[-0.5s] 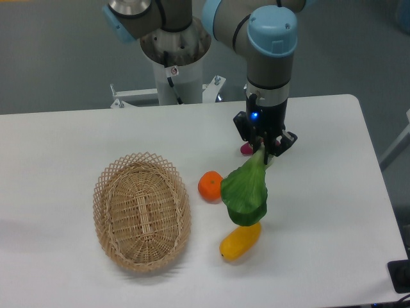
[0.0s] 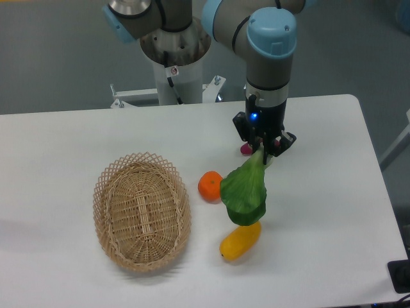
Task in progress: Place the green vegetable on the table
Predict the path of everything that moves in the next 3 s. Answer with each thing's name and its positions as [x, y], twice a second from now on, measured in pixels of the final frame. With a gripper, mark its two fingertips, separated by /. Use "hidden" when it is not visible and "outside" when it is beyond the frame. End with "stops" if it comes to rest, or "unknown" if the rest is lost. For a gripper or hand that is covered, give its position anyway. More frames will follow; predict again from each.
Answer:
green leafy vegetable: [245, 189] [253, 184] [261, 178] [288, 171] [295, 171] stops
gripper: [268, 161]/[257, 156] [269, 159]/[259, 153] [285, 155]/[277, 149] [315, 152]/[309, 145] [323, 156]/[305, 136] [334, 155]/[311, 133] [334, 135]/[306, 113]

